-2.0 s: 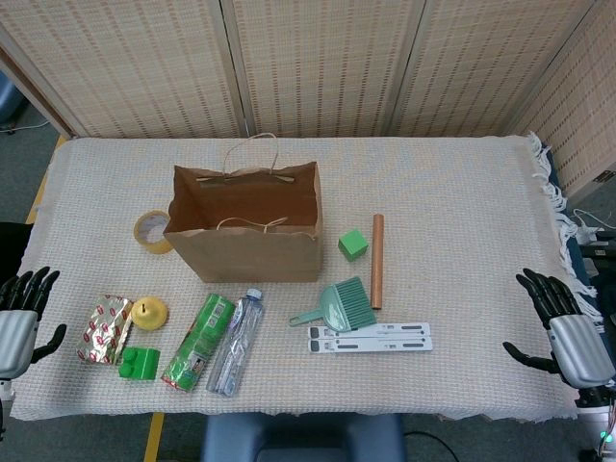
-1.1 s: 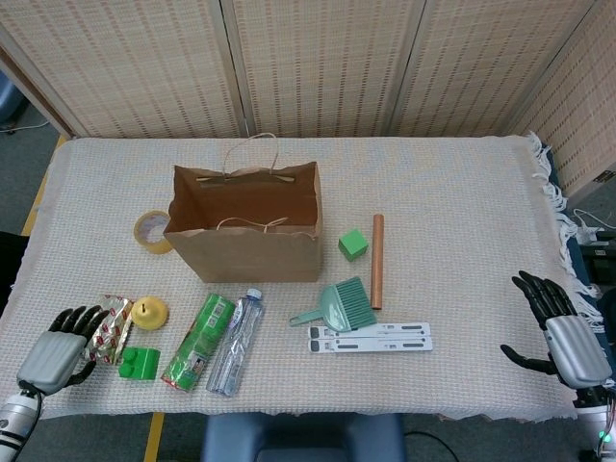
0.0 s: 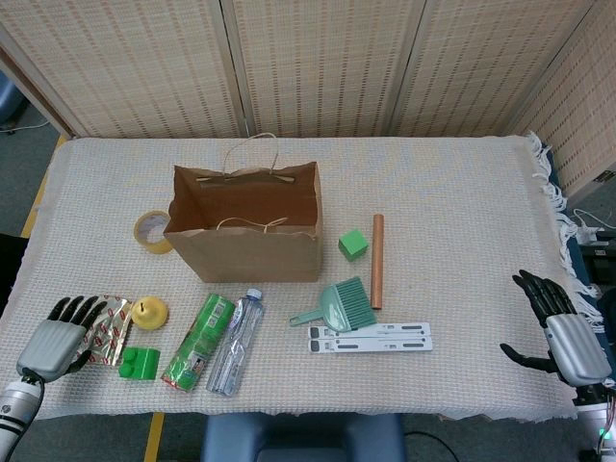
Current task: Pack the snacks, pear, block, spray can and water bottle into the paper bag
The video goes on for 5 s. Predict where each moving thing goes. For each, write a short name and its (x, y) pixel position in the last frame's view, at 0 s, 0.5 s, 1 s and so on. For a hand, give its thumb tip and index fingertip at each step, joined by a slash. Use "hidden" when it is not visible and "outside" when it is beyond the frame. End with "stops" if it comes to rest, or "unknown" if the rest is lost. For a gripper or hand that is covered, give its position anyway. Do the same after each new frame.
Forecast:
gold and red foil snack packet: (105, 329) (105, 329) (111, 326) (111, 316) (81, 293) (66, 239) (141, 190) (228, 203) (293, 236) stops
left robot hand: (90, 351)/(106, 302) (82, 363)/(101, 315) (99, 355)/(120, 311) (103, 341)/(120, 305) (79, 312)/(83, 281) (66, 258)/(59, 225) (134, 207)/(135, 173) (197, 206)/(202, 168) (211, 214)/(209, 160) (122, 255)/(120, 207) (110, 334)/(131, 286)

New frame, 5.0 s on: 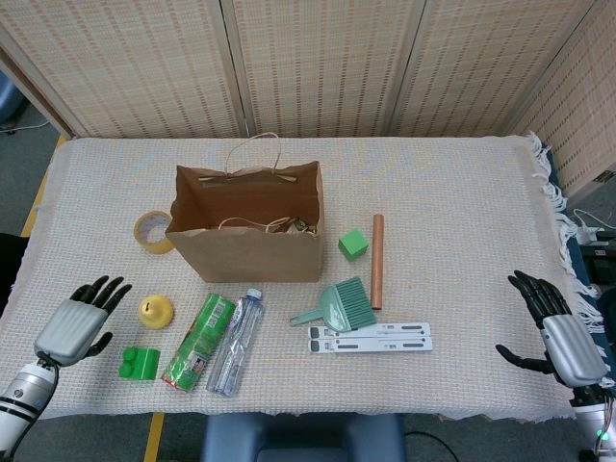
yellow pear: (155, 311) (155, 311) (155, 311) (151, 302) (99, 240) (109, 183) (222, 204) (241, 208) hidden hidden hidden
left robot hand: (110, 334)/(131, 286) (147, 331)/(173, 288) (153, 328)/(177, 293) (152, 317)/(170, 287) (107, 255)/(109, 221) (124, 195)/(113, 158) (232, 221)/(234, 180) (220, 236)/(222, 181) (153, 243)/(150, 187) (110, 305)/(121, 251) (111, 365)/(134, 314)

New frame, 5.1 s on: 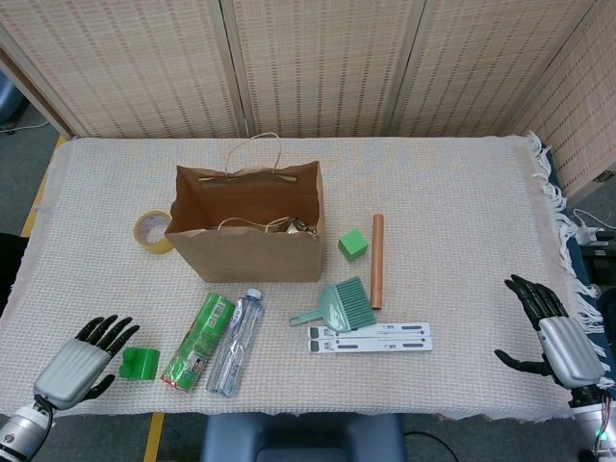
green toy building block: (140, 363) (140, 363) (140, 362) (134, 351) (94, 300) (110, 216) (200, 196) hidden hidden (246, 236) (246, 236)
left robot hand: (113, 376)/(139, 326) (115, 388)/(145, 341) (128, 385)/(158, 343) (128, 366)/(152, 333) (95, 317)/(105, 277) (119, 235)/(112, 188) (206, 216)/(208, 169) (242, 224)/(251, 173) (210, 229)/(216, 174) (134, 247)/(140, 195) (105, 311)/(129, 278)

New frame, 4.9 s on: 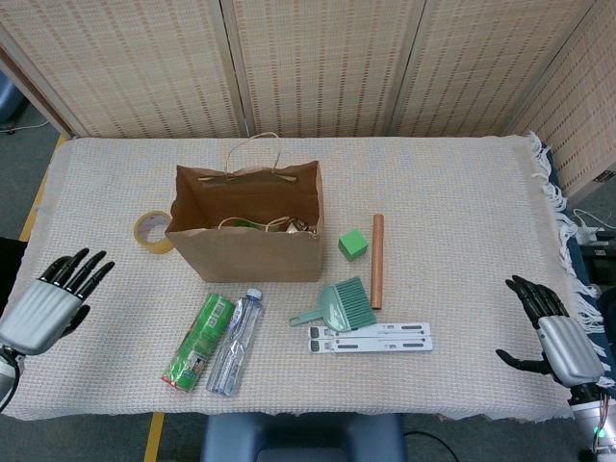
green can with red end: (198, 342) (198, 342) (198, 342) (200, 342) (202, 341) (190, 331) (140, 287) (105, 215) (147, 189) (211, 229) (234, 236)
left robot hand: (88, 307)/(114, 264) (173, 327)/(190, 337) (190, 351)/(209, 348) (200, 365)/(218, 360) (199, 369)/(221, 369) (187, 357)/(208, 358) (144, 315)/(165, 307) (122, 247)/(135, 211) (164, 224)/(159, 163) (218, 258)/(224, 196) (237, 261)/(240, 189)

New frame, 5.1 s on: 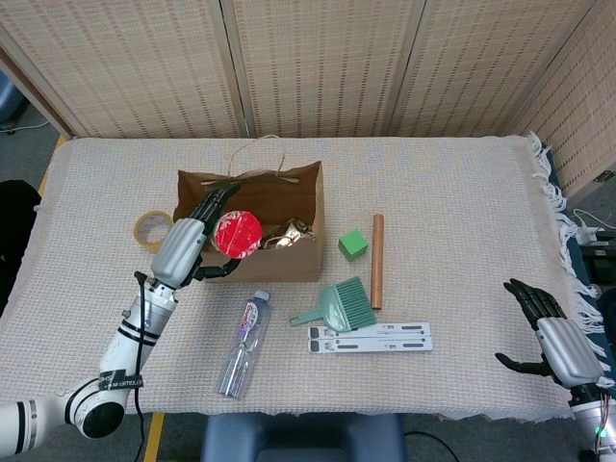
green can with red end: (237, 235) (247, 213) (255, 207) (258, 197) (277, 236) hidden hidden hidden hidden hidden hidden
clear plastic water bottle: (244, 346) (244, 346) (244, 346) (244, 346) (244, 346) (244, 346) (244, 346) (244, 346) (244, 346) (246, 347) (221, 341)
left robot hand: (239, 259)/(240, 185) (253, 237)/(252, 169) (262, 229)/(261, 163) (256, 221)/(245, 164) (249, 206)/(236, 143) (202, 232)/(209, 167) (176, 279)/(198, 280) (209, 348)/(232, 355) (239, 375)/(263, 381) (238, 379)/(263, 384) (209, 375)/(227, 379)

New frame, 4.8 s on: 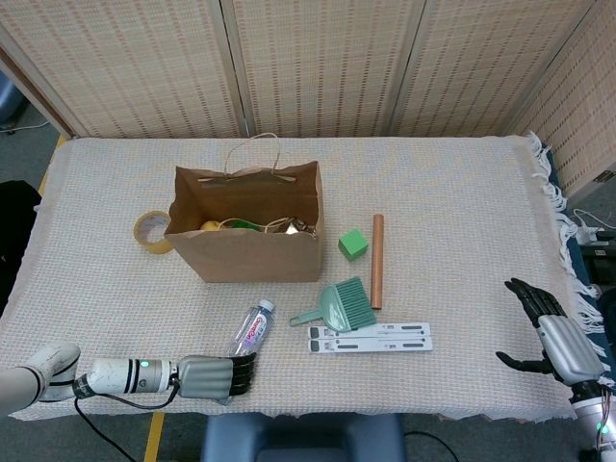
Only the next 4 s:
clear plastic water bottle: (243, 352) (190, 324) (111, 268) (103, 207) (158, 197) (215, 229) (255, 232) (236, 206) (218, 216)
left robot hand: (229, 383)/(247, 389) (179, 363)/(198, 364) (120, 309)/(139, 301) (123, 251)/(132, 207) (176, 227)/(180, 175) (229, 250)/(236, 208) (264, 260)/(262, 198) (234, 214)/(216, 140) (133, 254)/(127, 194)

